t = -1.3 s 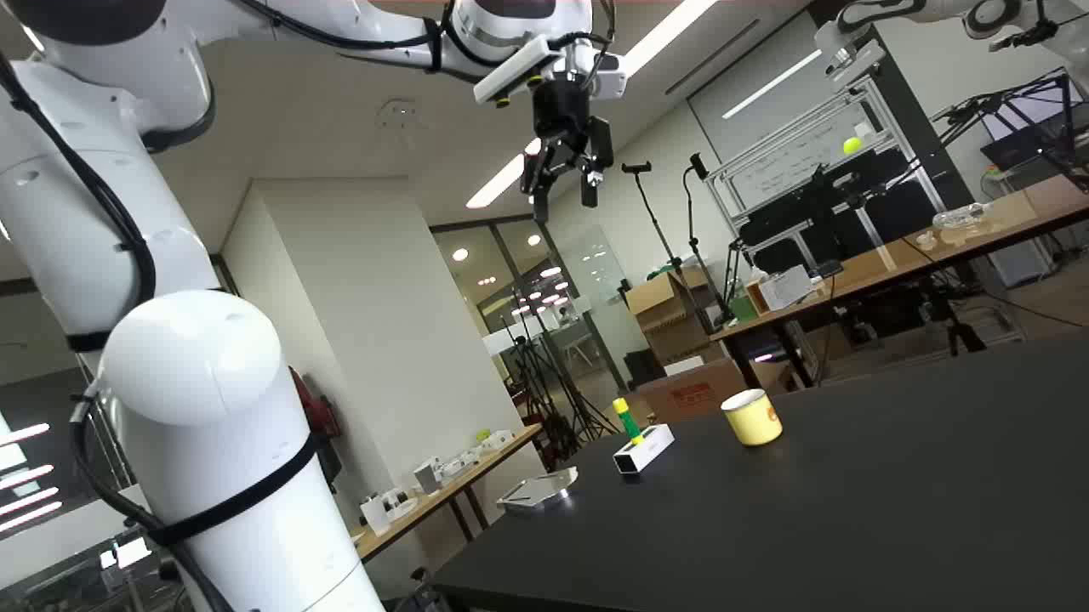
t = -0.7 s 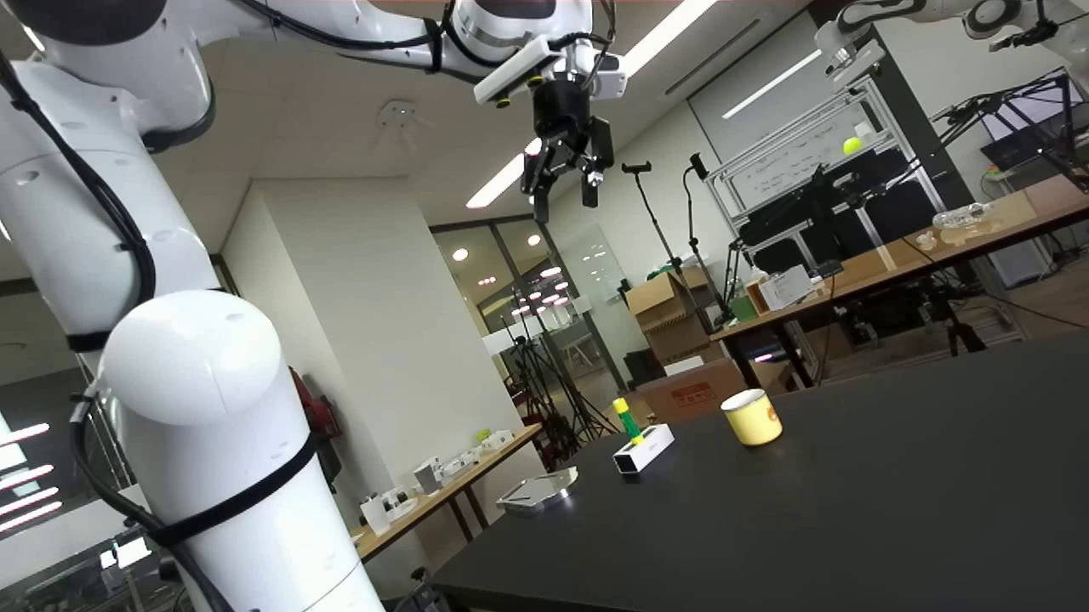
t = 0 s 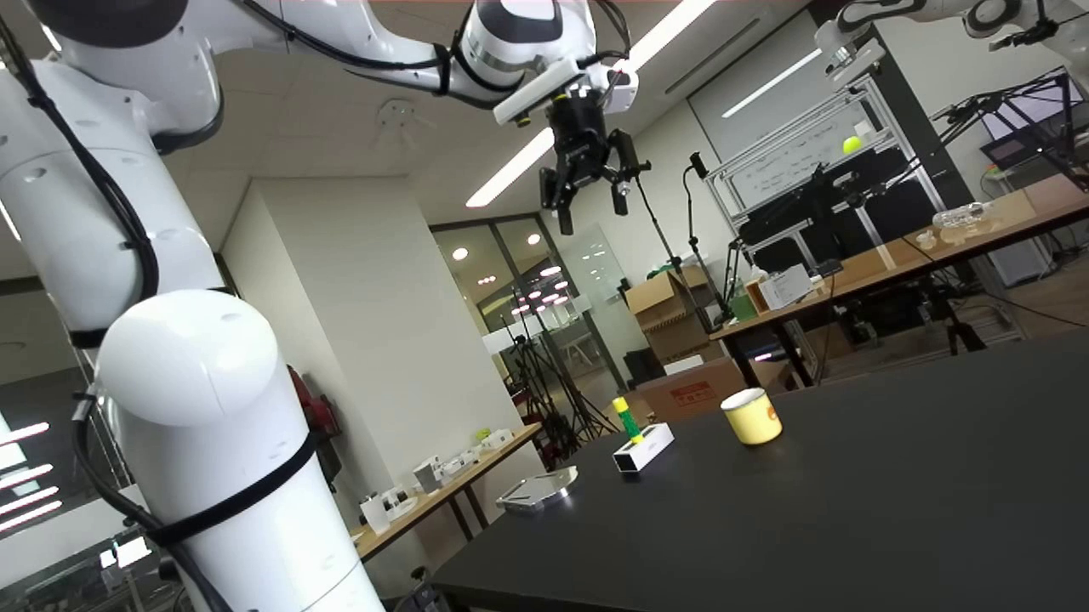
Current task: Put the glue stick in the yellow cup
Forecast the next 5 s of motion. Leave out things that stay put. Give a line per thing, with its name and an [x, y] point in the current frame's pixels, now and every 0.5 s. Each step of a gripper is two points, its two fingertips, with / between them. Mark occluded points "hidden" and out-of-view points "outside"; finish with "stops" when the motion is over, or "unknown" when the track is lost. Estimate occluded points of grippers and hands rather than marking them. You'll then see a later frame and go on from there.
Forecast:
gripper: [623, 216]/[573, 235] [666, 318]/[614, 329] [657, 392]/[614, 405] [645, 388]/[606, 403] [646, 387]/[607, 403] [649, 373]/[614, 392] [640, 388]/[609, 408] [636, 394]/[612, 416] [640, 392]/[620, 415] [633, 402]/[616, 421] [629, 409]/[621, 417]

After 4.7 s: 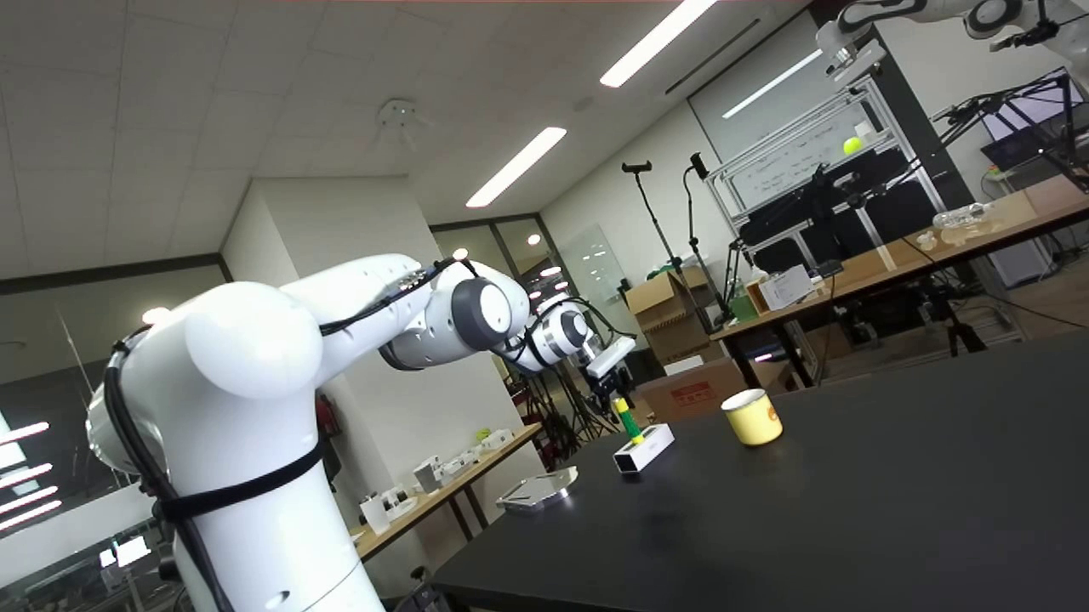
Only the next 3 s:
green and yellow glue stick: [628, 422] [635, 410] [662, 360] [710, 354] [723, 369] [731, 386] [738, 403]
gripper: [631, 407]/[616, 421] [632, 403]/[624, 410] [658, 352]/[650, 361] [716, 334]/[706, 343] [726, 361]/[712, 368] [732, 373]/[719, 380] [741, 389]/[727, 395]

